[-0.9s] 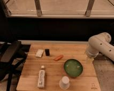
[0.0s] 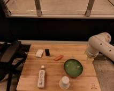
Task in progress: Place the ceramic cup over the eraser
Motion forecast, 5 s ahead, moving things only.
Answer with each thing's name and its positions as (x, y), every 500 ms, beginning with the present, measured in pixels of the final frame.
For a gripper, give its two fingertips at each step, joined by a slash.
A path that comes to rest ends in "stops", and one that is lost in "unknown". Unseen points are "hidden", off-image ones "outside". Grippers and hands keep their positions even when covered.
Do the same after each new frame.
robot's right gripper: (87, 64)/(84, 54) (87, 64)/(84, 54) (87, 64)/(84, 54) (84, 67)/(81, 56) (82, 69)/(78, 59) (80, 72)/(76, 61) (79, 75)/(73, 64) (80, 82)/(71, 71) (77, 81)/(68, 70) (76, 82)/(67, 72) (74, 83)/(66, 73)

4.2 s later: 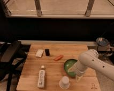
white cup: (64, 83) (64, 83) (64, 82) (64, 82) (64, 82) (64, 82) (63, 82) (63, 82) (63, 81) (63, 81) (62, 81)
robot's right gripper: (77, 82)/(68, 72) (75, 83)/(67, 73) (74, 83)/(66, 73) (70, 85)/(61, 75) (67, 89)/(58, 80) (67, 86)/(59, 78) (66, 85)/(59, 78) (66, 85)/(59, 78) (66, 84)/(59, 77) (65, 84)/(58, 77) (65, 83)/(58, 76)

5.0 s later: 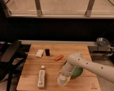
white cup: (62, 81) (61, 77) (59, 73) (57, 69) (56, 65) (54, 61) (52, 57) (51, 53) (49, 49) (48, 45) (47, 44)
robot's right gripper: (65, 83)/(58, 76) (62, 79)/(61, 78) (59, 73)/(57, 72) (59, 69)/(57, 67) (58, 60)/(56, 59) (56, 54)/(54, 53) (54, 50)/(52, 49) (49, 48)/(47, 47) (46, 45)/(45, 44) (46, 44)/(45, 43) (46, 44)/(45, 43)

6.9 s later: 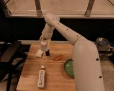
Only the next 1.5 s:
white cup: (45, 46) (45, 47) (47, 47) (45, 47)
robot's right gripper: (43, 46)/(43, 45) (46, 48)/(42, 45) (51, 50)/(42, 42) (47, 50)/(37, 43)

